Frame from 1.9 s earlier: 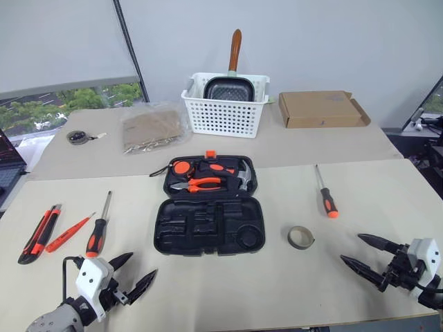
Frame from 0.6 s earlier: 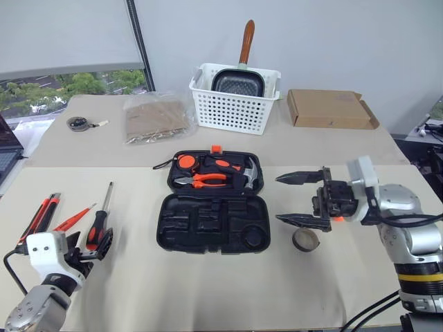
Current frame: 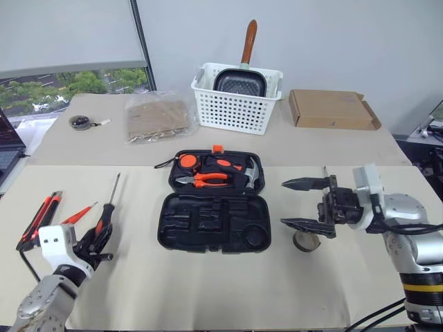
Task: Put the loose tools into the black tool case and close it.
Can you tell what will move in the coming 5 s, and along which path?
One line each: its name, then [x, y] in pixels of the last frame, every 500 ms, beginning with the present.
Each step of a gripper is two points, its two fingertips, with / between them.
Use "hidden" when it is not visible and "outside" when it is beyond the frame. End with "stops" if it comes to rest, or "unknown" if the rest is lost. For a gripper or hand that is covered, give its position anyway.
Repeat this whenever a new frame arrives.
black tool case: [215, 203] [213, 203] [211, 202] [209, 202] [208, 201] [208, 201] [208, 201] [208, 201] [206, 200] stops
black and orange screwdriver: [106, 216] [172, 194] [194, 204] [195, 202] [194, 202] [194, 202] [194, 202] [194, 201] [192, 201] stops
black and orange screwdriver: [334, 201] [333, 200] [330, 199] [328, 197] [326, 196] [323, 195] [323, 195] [322, 194] [321, 194] [314, 180] [268, 189]
orange voltage tester pen: [72, 221] [69, 222] [63, 224] [61, 225] [60, 225] [60, 225] [62, 225] [63, 224] [60, 225] hidden hidden
orange and black utility knife: [40, 221] [38, 223] [33, 225] [32, 225] [32, 225] [31, 225] [33, 225] [34, 224] [31, 225] [27, 226] [26, 226]
roll of dark tape: [306, 240] [304, 239] [303, 238] [301, 237] [299, 235] [298, 234] [298, 234] [298, 233] [297, 233] stops
left gripper: [99, 222]/[111, 223] [158, 196]/[164, 207] [182, 198]/[182, 210] [184, 197]/[185, 207] [190, 167]/[193, 195] [199, 181]/[200, 197] [206, 194]/[204, 201] [207, 194]/[205, 201] [203, 184]/[202, 211] [183, 180]/[190, 211] [156, 191]/[169, 220]
right gripper: [281, 184]/[280, 220] [294, 185]/[289, 218] [308, 190]/[297, 223] [311, 188]/[297, 219] [309, 189]/[295, 220] [307, 190]/[293, 221] [307, 190]/[293, 221] [315, 193]/[298, 218] [329, 191]/[307, 203] [318, 177]/[305, 184] [268, 184]/[264, 194]

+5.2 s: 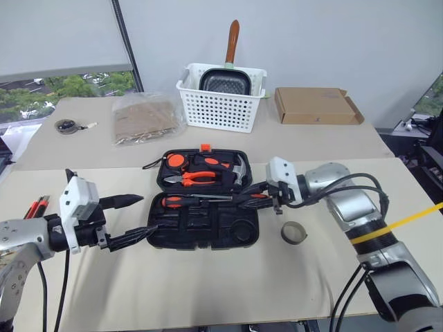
black and orange screwdriver: [240, 200] [226, 202] [220, 206] [221, 206] [216, 211] stops
left gripper: [144, 198]/[159, 226] [136, 199]/[152, 228] [139, 198]/[155, 226] [141, 199]/[157, 228] [143, 197]/[159, 225] [145, 199]/[160, 227] [144, 199]/[159, 228] [144, 201]/[159, 230] [127, 204]/[145, 230] [58, 205]/[89, 215] [52, 216]/[75, 224]
right gripper: [239, 193]/[237, 206] [227, 197]/[226, 211] [221, 189]/[224, 217] [215, 181]/[214, 187] [208, 201]/[207, 205] [207, 202]/[206, 205] [210, 206]/[209, 210] [204, 201]/[204, 205] [208, 200]/[207, 208] [210, 176]/[210, 201] [214, 176]/[215, 210]

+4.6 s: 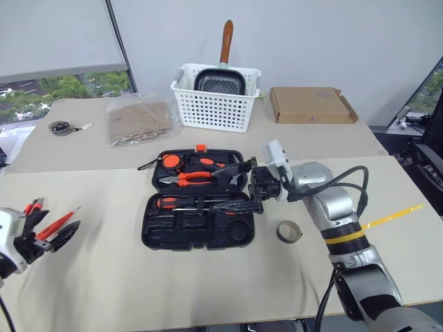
orange voltage tester pen: [53, 228] [53, 228] [55, 230] [101, 205] [161, 206] [181, 217] [181, 215] [183, 215] [184, 216] [182, 216] [180, 217]
left gripper: [49, 210]/[80, 221] [53, 218]/[74, 224] [58, 224]/[69, 227] [105, 198]/[111, 203] [162, 199]/[164, 208] [181, 211]/[181, 221] [182, 211]/[182, 220] [188, 203]/[188, 220] [196, 197]/[196, 208] [196, 203]/[195, 207] [190, 209]/[188, 212]
right gripper: [212, 174]/[212, 207] [214, 176]/[216, 210] [216, 177]/[218, 211] [228, 171]/[228, 204] [262, 174]/[258, 206] [279, 177]/[274, 209] [278, 176]/[273, 208] [277, 176]/[272, 208] [273, 176]/[269, 208] stops

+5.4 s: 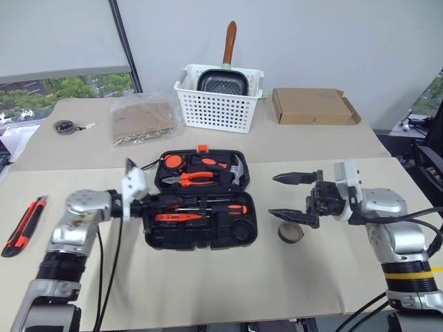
orange and black utility knife: [24, 227] [19, 232] [26, 224] [21, 231] [43, 217] [139, 212] [176, 228] [183, 232] [188, 230] [191, 231] [192, 233]
left gripper: [181, 199]/[181, 203] [17, 194]/[53, 199] [12, 235]/[27, 234] [17, 225]/[35, 225] [40, 210]/[56, 213] [140, 199]/[143, 216] [177, 217]/[176, 236] [184, 222]/[183, 242] [188, 221]/[188, 239] [193, 212]/[192, 235] [197, 203]/[195, 228]
right gripper: [272, 178]/[268, 211] [255, 169]/[255, 204] [251, 167]/[253, 202] [253, 169]/[255, 203] [254, 170]/[256, 205] [258, 173]/[259, 208] [262, 176]/[262, 211] stops

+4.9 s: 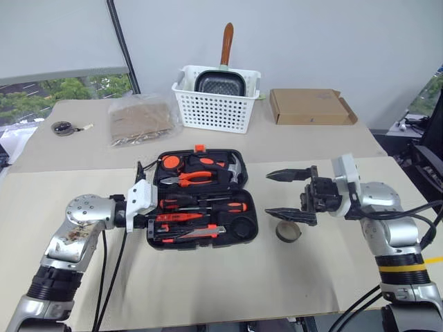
roll of dark tape: [288, 231] [288, 231] [288, 231] [288, 231] [288, 231] [291, 232] [291, 231] [292, 231] [293, 230] [274, 229] [252, 228]
left gripper: [197, 200]/[195, 230] [199, 214]/[199, 219] [210, 225]/[209, 230] [208, 226]/[208, 230] [208, 228]/[208, 232] [210, 224]/[209, 228] [205, 219]/[203, 234] [199, 217]/[196, 246] [193, 216]/[188, 258] [189, 215]/[186, 257] [184, 214]/[184, 255]
right gripper: [266, 176]/[264, 210] [266, 179]/[265, 213] [268, 182]/[266, 215] [269, 183]/[267, 216] [270, 181]/[267, 216] [276, 187]/[273, 220] [280, 204]/[278, 229] [283, 219]/[281, 235] [287, 234]/[284, 240] [269, 231]/[268, 244] [248, 226]/[248, 248]

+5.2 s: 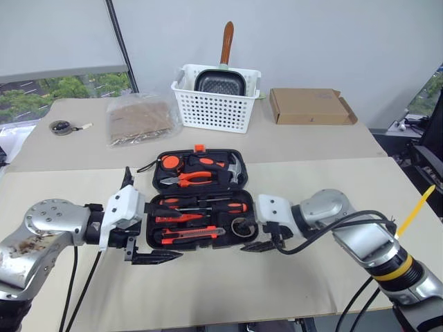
black tool case: [201, 200] [200, 200] [197, 200] [194, 201] [193, 201] [195, 196] [201, 183] [200, 181] [198, 186] [198, 198] [199, 211]
black and orange screwdriver: [187, 202] [185, 202] [183, 203] [179, 204] [178, 204] [181, 201] [187, 194] [187, 193] [186, 194] [186, 194] hidden
black and orange screwdriver: [220, 208] [218, 208] [215, 208] [212, 209] [211, 208] [213, 206] [219, 199] [219, 199] [217, 201] [215, 203] hidden
orange voltage tester pen: [179, 219] [178, 217] [175, 218] [171, 220] [171, 220] [173, 217] [179, 209] [179, 207] [177, 208] [176, 208] hidden
orange and black utility knife: [191, 236] [189, 235] [187, 235] [184, 236] [183, 236] [185, 233] [191, 225] [189, 223] [186, 224] [184, 225] hidden
roll of dark tape: [243, 228] [241, 228] [238, 227] [236, 228] [235, 227] [236, 224] [241, 218] [240, 220] [237, 222] [235, 223] hidden
left gripper: [182, 214]/[183, 255] [162, 188]/[173, 214] [148, 166]/[161, 174] [147, 169]/[152, 168] [144, 173]/[148, 174] [146, 170]/[149, 172] [149, 160]/[152, 163] [146, 158]/[151, 163] [137, 162]/[148, 170] [118, 176]/[137, 190] [98, 193]/[124, 212]
right gripper: [239, 224]/[240, 250] [246, 188]/[240, 206] [243, 168]/[235, 174] [236, 167]/[234, 169] [237, 166]/[234, 169] [240, 163]/[238, 166] [249, 155]/[247, 158] [252, 157]/[249, 160] [252, 165]/[250, 169] [262, 187]/[259, 197] [276, 213]/[273, 231]

